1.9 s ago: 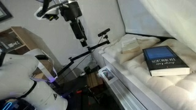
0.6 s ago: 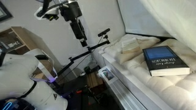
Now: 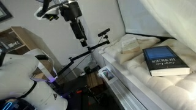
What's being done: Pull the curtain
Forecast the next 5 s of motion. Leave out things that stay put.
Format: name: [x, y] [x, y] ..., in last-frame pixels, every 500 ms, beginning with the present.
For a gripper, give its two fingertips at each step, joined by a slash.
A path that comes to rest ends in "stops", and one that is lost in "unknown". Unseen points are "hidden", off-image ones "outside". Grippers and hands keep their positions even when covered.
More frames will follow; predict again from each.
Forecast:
white sheer curtain: [175, 19] [175, 19] [175, 19] [175, 19] [175, 19] [175, 19] [175, 19] [176, 19] [177, 19] [177, 20] [180, 19]
gripper: [86, 45]/[86, 40] [87, 35]/[87, 32] [104, 1]/[102, 8] outside/[111, 2] outside outside outside outside outside [169, 4]/[151, 13] [178, 14]/[159, 23]

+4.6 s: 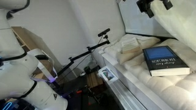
white sheer curtain: [178, 20] [180, 19] [183, 19] [186, 18] [187, 18] [186, 18] [184, 17] [183, 20] [184, 26] [171, 33] [154, 40]
gripper: [170, 8]/[153, 16] [182, 13]/[162, 22] outside/[173, 17] outside/[180, 20] outside/[188, 20] outside/[190, 20] outside outside outside outside outside

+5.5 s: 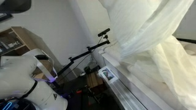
white sheer curtain: [154, 42] [148, 42] [127, 40] [104, 38] [117, 40] [131, 42] [144, 39] [148, 37] stops
gripper: outside outside outside outside outside outside outside outside outside [132, 1]/[120, 16] outside/[118, 9]

